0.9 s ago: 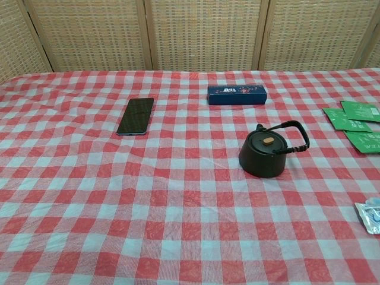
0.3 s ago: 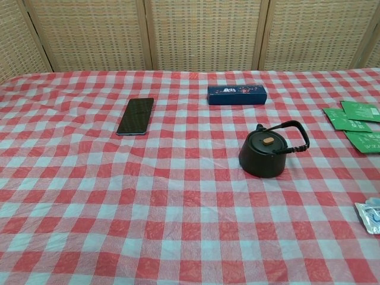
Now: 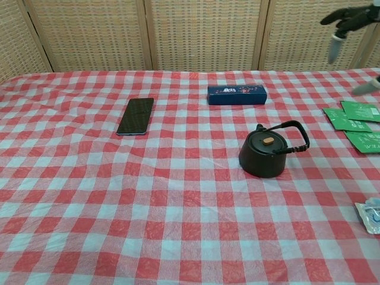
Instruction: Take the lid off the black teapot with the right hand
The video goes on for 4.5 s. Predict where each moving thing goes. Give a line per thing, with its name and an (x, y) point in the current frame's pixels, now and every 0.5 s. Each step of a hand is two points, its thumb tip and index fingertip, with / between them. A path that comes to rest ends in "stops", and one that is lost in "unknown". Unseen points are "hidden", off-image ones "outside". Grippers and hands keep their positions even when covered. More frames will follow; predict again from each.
black teapot lid with wooden knob: (267, 142) (267, 142) (267, 142) (267, 142) (268, 142) (263, 133) (256, 130) (241, 160) (231, 183) (231, 185)
silver robot hand: (354, 92)/(331, 62) (268, 112)/(255, 97) (269, 131)/(260, 121) (269, 140)/(260, 131) (269, 144)/(264, 137) (266, 132)/(262, 126) (260, 130)/(254, 123) (245, 161)/(239, 154) (242, 179)/(223, 159) (254, 172)/(215, 133)

